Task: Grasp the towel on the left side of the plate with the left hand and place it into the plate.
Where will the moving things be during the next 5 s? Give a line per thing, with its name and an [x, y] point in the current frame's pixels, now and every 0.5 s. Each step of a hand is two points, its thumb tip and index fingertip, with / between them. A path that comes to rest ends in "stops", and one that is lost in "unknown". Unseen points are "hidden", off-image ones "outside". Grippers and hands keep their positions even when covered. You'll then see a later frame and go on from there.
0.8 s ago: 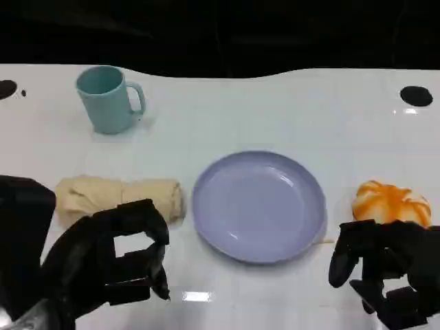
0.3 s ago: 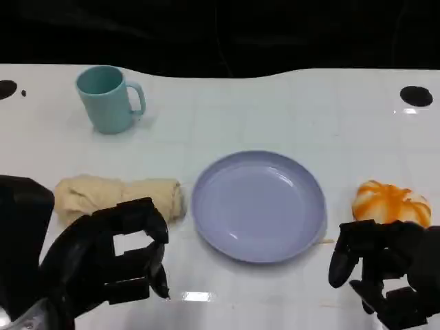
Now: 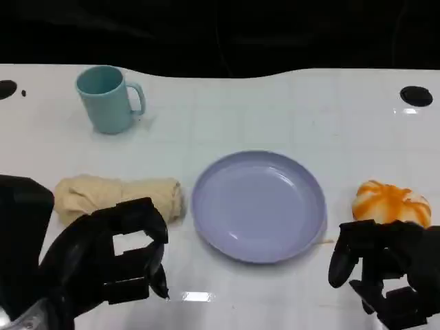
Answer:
rolled beige towel: [119, 201] [119, 201] [119, 201] [119, 201] [116, 199] [114, 198] [117, 197] [156, 174] [209, 171] [242, 188] [244, 188]
left black robot hand: [164, 241]/[166, 297] [154, 236]/[162, 248] [143, 230]/[159, 199] [133, 225]/[155, 151] [133, 221]/[148, 167] [132, 219]/[143, 182] [129, 219]/[146, 179] [166, 201]/[185, 154] [215, 199]/[237, 151] [240, 214]/[265, 169] [232, 211]/[255, 167]
right black robot hand: [335, 285]/[351, 282] [331, 284]/[347, 281] [328, 283]/[344, 280] [324, 282]/[341, 278] stops

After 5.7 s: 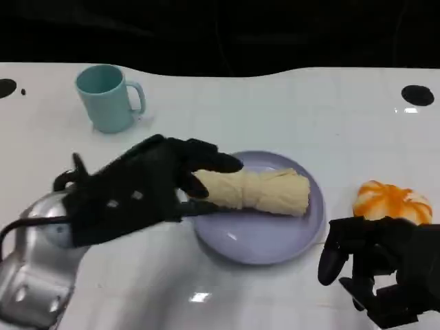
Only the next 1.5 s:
left black robot hand: [221, 208]/[241, 166] [201, 210]/[178, 258] [173, 241]/[166, 296] [174, 245]/[171, 301]
right black robot hand: [324, 283]/[340, 280] [324, 282]/[341, 278] [327, 282]/[343, 278] [333, 283]/[349, 279]

